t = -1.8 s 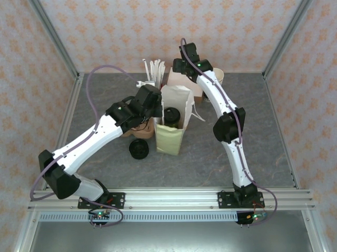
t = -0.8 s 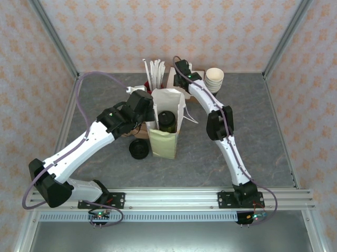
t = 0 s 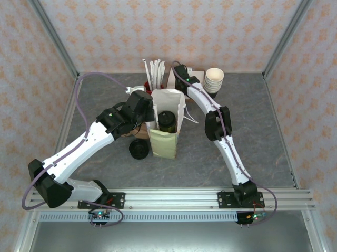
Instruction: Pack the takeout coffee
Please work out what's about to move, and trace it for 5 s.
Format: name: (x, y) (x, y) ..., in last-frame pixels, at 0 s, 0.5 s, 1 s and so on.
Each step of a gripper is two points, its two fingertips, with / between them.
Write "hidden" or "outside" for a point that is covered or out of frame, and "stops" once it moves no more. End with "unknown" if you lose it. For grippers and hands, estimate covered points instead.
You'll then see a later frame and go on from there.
white paper napkin: (185, 82) (185, 82) (184, 68) (183, 44) (172, 50) (159, 76) (161, 100) (164, 107) (165, 114) (164, 119) (161, 123)
robot's left gripper: (146, 108)/(147, 108) (146, 108)/(148, 108) (147, 108)/(148, 108) (147, 108)/(148, 108) (146, 107)/(151, 106) (146, 106)/(151, 106) (147, 106)/(150, 106) (147, 106)/(150, 106) (144, 106)/(151, 105) (141, 94)/(158, 93) (144, 87)/(162, 87)
robot's right gripper: (180, 85)/(189, 86) (183, 85)/(186, 86) (184, 71)/(185, 71) (190, 44)/(190, 44) (182, 50)/(182, 50) (167, 78)/(167, 78) (166, 106)/(166, 106) (170, 113)/(171, 114) (170, 101)/(178, 103) (183, 84)/(193, 86) (203, 74)/(213, 78)

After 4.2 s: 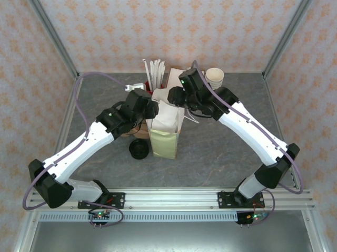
colorful paper bag: (166, 124) (164, 124) (161, 125) (166, 120) (179, 119) (184, 122) (183, 120) (182, 118) stops
white paper napkin: (165, 117) (163, 121) (160, 125) (164, 122) (178, 120) (184, 123) (183, 121) (181, 115) (180, 112) stops
robot's left gripper: (142, 105)/(154, 104) (142, 88)/(161, 88) (147, 89)/(164, 88) (148, 82)/(164, 80) (169, 91)/(184, 89) (169, 90)/(186, 85) (169, 97)/(185, 92) (162, 95)/(181, 89) (156, 100)/(175, 95) (156, 99)/(176, 98) (102, 85)/(124, 79)
robot's right gripper: (172, 96)/(180, 98) (198, 76)/(208, 79) (204, 75)/(214, 78) (210, 73)/(220, 77) (226, 73)/(235, 78) (226, 76)/(235, 81) (226, 76)/(235, 82) (224, 78)/(232, 83) (207, 86)/(214, 90) (206, 86)/(214, 90) (238, 89)/(247, 96)

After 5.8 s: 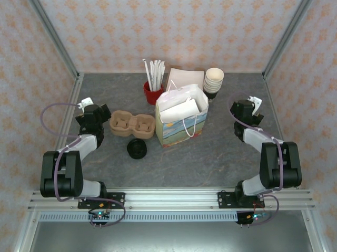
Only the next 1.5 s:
robot's left gripper: (83, 115)/(101, 107) (91, 113)/(110, 108) (97, 116)/(116, 112) (98, 115)/(117, 112)
robot's right gripper: (239, 106)/(257, 114) (236, 114)/(254, 121) (231, 115)/(248, 121) (230, 115)/(248, 120)

